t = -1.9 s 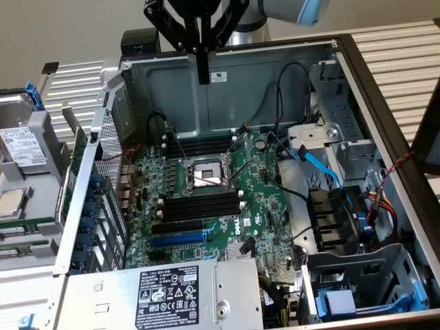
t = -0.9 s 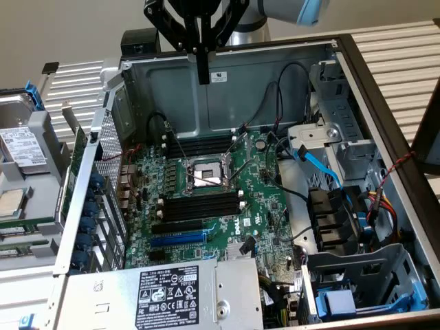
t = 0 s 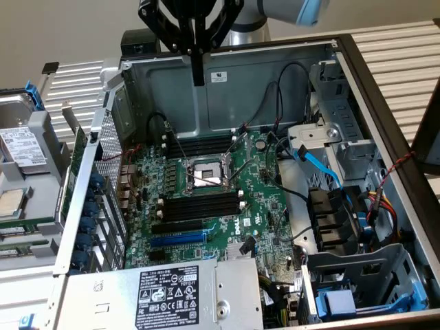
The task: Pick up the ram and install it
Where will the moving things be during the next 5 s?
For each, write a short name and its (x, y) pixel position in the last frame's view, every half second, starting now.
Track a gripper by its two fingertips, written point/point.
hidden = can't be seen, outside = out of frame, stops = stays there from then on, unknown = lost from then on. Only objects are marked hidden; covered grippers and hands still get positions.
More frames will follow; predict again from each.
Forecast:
black two-finger robot gripper: (197, 85)/(202, 85) (184, 90)/(190, 90) (172, 96)/(177, 95) (159, 101)/(165, 101) (146, 107)/(152, 107) (132, 113)/(138, 113) (118, 119)/(124, 118) (101, 125)/(108, 125) (84, 131)/(90, 131) (65, 135)/(71, 135) (47, 139)/(53, 139)

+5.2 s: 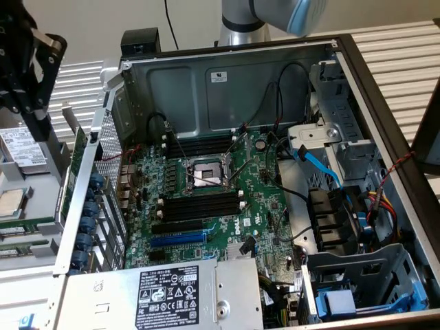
black two-finger robot gripper: (39, 141)/(45, 140) (21, 144)/(27, 144) (8, 145)/(13, 144) (0, 144)/(3, 144) outside outside outside outside outside outside outside

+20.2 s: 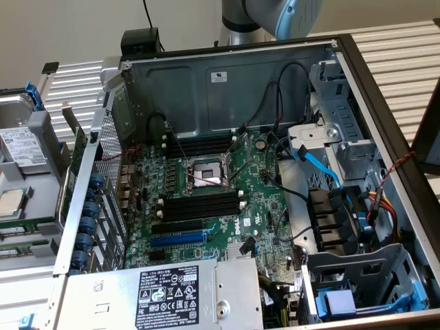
black two-finger robot gripper: outside outside outside (0, 208)/(2, 202) (1, 212)/(3, 206) (1, 214)/(4, 208) (3, 218)/(5, 212) (7, 222)/(9, 217) (11, 227)/(13, 221) (13, 230)/(15, 224) (14, 232)/(16, 226)

